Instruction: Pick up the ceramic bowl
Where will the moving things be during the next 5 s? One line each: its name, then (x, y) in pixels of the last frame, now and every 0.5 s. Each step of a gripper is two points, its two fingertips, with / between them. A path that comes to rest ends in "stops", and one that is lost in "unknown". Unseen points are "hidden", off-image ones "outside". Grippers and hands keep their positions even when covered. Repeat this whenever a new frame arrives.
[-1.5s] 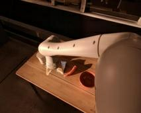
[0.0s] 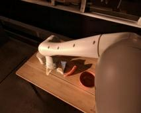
robot's right gripper: (49, 76)/(63, 74) (49, 76)/(63, 74) (49, 76)/(63, 74) (49, 76)/(63, 74) (50, 73)/(64, 73) (56, 70)/(69, 73) (65, 72)/(78, 75) (68, 72)/(81, 75) (75, 72)/(88, 76) (76, 75)/(89, 78) (75, 77)/(87, 80)

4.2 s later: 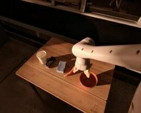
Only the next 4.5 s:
red ceramic bowl: (89, 80) (89, 80) (89, 80) (89, 80) (89, 80) (89, 77) (87, 74) (85, 71) stops
robot's right gripper: (76, 73)/(89, 77) (75, 75)/(88, 79) (75, 78)/(86, 80) (80, 78)/(82, 79) (82, 78)/(83, 78) (81, 74)/(82, 74) (79, 70)/(80, 70) (76, 69)/(77, 69) stops

